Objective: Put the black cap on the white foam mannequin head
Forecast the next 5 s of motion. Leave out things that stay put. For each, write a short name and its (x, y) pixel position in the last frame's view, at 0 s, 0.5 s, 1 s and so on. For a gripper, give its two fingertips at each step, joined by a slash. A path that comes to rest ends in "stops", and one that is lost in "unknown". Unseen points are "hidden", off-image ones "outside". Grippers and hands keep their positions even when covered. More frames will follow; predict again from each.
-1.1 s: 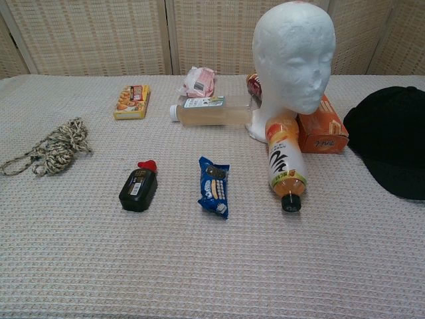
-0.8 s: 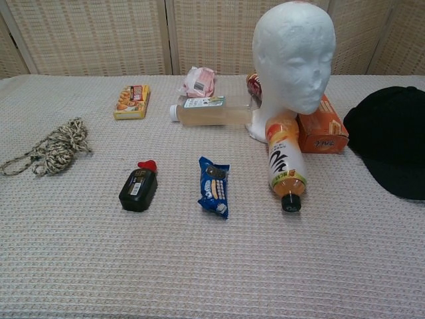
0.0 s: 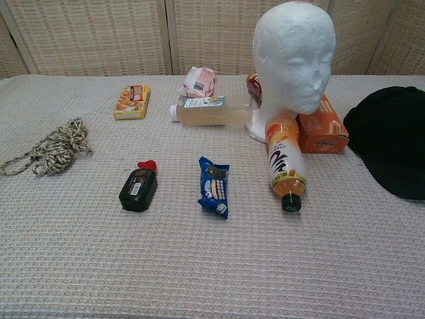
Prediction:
black baseball cap: (398, 138) (398, 138) (398, 138) (398, 138) (398, 138) (397, 135) (395, 119) (396, 103) (403, 61) (379, 17) (324, 6)

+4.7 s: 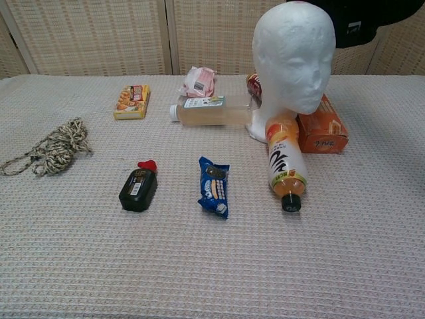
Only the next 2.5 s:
black baseball cap: (362, 10) (299, 4) (303, 17) (300, 39) stops
robot gripper: outside (345, 2)/(348, 8) (350, 28)/(352, 45) (375, 0)/(366, 86) outside outside

